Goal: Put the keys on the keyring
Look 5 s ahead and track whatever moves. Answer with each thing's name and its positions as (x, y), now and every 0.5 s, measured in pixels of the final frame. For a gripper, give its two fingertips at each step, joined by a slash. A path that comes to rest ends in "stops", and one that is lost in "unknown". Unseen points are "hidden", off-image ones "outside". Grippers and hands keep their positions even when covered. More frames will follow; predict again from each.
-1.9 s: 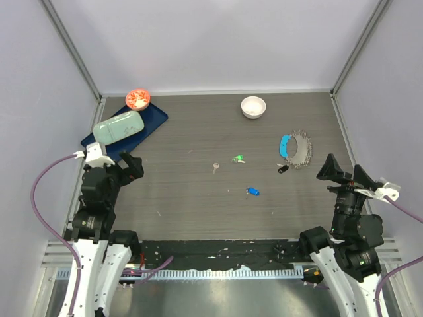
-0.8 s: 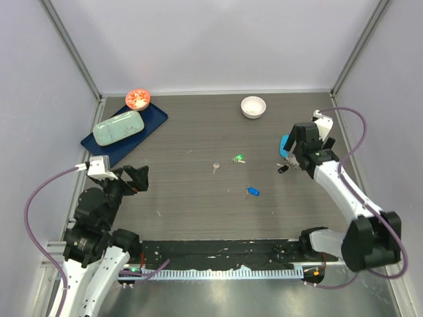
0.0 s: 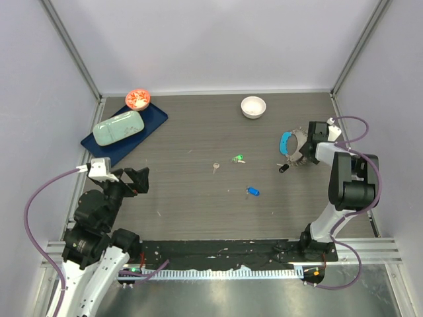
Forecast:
metal keyring with blue handle: (295, 147) (293, 145) (294, 145) (294, 145) (293, 145) (293, 145) (293, 145) (292, 145) (289, 129) (228, 148) (197, 173)
robot's left gripper: (123, 169)/(147, 167) (123, 169)/(147, 167) (123, 169)/(147, 167) (122, 169)/(147, 167) (122, 169)/(147, 168) (122, 169)/(147, 168) (122, 169)/(147, 168) (122, 169)/(147, 168) (127, 168)/(151, 168) (151, 168)/(172, 170) (159, 170)/(177, 172)
robot's right gripper: (306, 154)/(313, 159) (305, 150)/(310, 153) (314, 139)/(315, 140) (310, 144)/(315, 149) (310, 146)/(312, 149) (309, 149)/(312, 153) (309, 148)/(310, 150) (309, 148)/(309, 148) (304, 121)/(304, 121) (237, 129)/(237, 129) (195, 161)/(195, 161)

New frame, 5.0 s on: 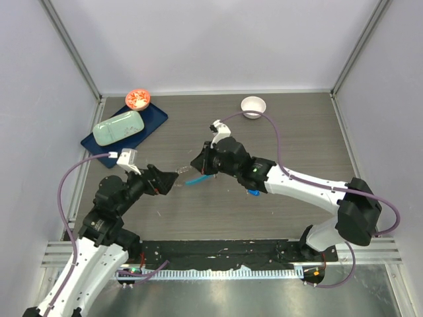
metal keyring with blue handle: (196, 175) (196, 169) (190, 180) (179, 195) stops
robot's left gripper: (160, 170)/(177, 172) (176, 166)/(194, 173) (150, 159)/(171, 163) (129, 169)/(152, 169) (131, 173)/(155, 172) (151, 175)/(174, 174) (170, 177)/(184, 174) (175, 179)/(181, 177) (169, 181)/(174, 179) (163, 186)/(167, 183) (161, 188)/(164, 185)
robot's right gripper: (193, 162)/(193, 162) (193, 156)/(193, 156) (191, 166)/(191, 166) (180, 178)/(180, 178) (174, 176)/(180, 175) (193, 156)/(210, 154) (237, 164)/(254, 164) stops

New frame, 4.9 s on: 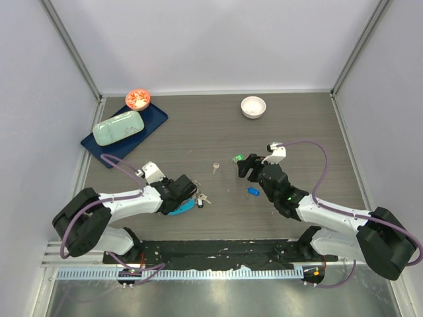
robot's left gripper: (161, 188)/(165, 185) (163, 186)/(166, 184) (162, 184)/(165, 182) (165, 183)/(168, 181) (168, 182)/(172, 179) (167, 183)/(170, 180) (167, 182)/(170, 181) stops

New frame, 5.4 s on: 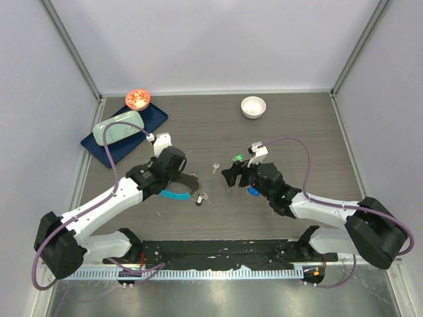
metal keyring with blue handle: (178, 186) (177, 174) (181, 181) (186, 188) (188, 190) (189, 190) (191, 191) (198, 183) (205, 181) (208, 187) (209, 193)
robot's left gripper: (172, 169)/(172, 169) (178, 163)/(178, 163) (184, 176)/(184, 176) (189, 179)/(189, 179) (190, 179)/(190, 179) (191, 180)/(191, 180) (190, 177)/(191, 178) (180, 169)/(194, 185) (185, 169)/(197, 189) (194, 172)/(201, 192) (200, 182)/(202, 192)
robot's right gripper: (223, 172)/(238, 167) (212, 178)/(224, 167) (199, 183)/(203, 171) (191, 186)/(192, 175) (190, 188)/(190, 180) (189, 186)/(189, 181) (190, 186)/(190, 186) (197, 178)/(197, 178) (205, 169)/(205, 169) (206, 184)/(206, 184) (206, 186)/(206, 186)

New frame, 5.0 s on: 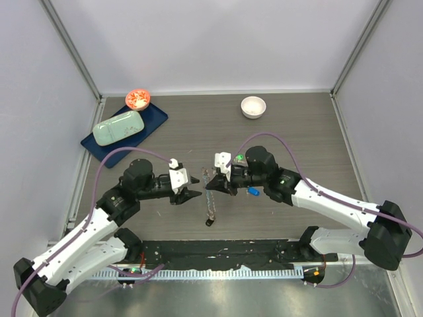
robot's left gripper: (199, 182)/(202, 192) (203, 181)/(205, 190) (205, 188)/(205, 189) (204, 185)/(204, 185) (204, 184)/(204, 184) (205, 184)/(205, 184) (207, 184)/(207, 184) (205, 184)/(207, 191) (205, 186)/(206, 193) (206, 187)/(207, 194) (207, 193)/(207, 193)
robot's right gripper: (206, 186)/(206, 186) (206, 186)/(206, 186) (206, 187)/(206, 187) (206, 190)/(207, 176) (210, 185)/(213, 174) (209, 185)/(211, 178) (208, 184)/(209, 181) (211, 188)/(211, 188) (210, 188)/(210, 188) (209, 191)/(209, 191) (209, 193)/(209, 193)

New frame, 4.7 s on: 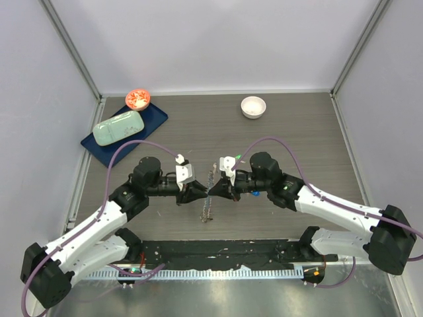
metal keyring with blue handle: (209, 195) (209, 196) (208, 197) (208, 197) (209, 197) (208, 196) (204, 196) (196, 190) (184, 183) (178, 182) (178, 182)
robot's left gripper: (207, 190)/(208, 194) (206, 192)/(206, 192) (203, 185)/(204, 192) (205, 188)/(206, 195) (207, 190)/(208, 196) (207, 193)/(208, 194) (205, 194)/(205, 194) (199, 187)/(199, 187) (177, 174)/(177, 174) stops
robot's right gripper: (209, 193)/(209, 193) (209, 193)/(209, 193) (209, 193)/(209, 193) (209, 193)/(209, 193) (209, 193)/(209, 193) (209, 193)/(209, 193) (210, 196)/(210, 188) (224, 175)/(235, 166) (241, 180)/(251, 178) (246, 188)/(251, 187) (247, 185)/(250, 185)

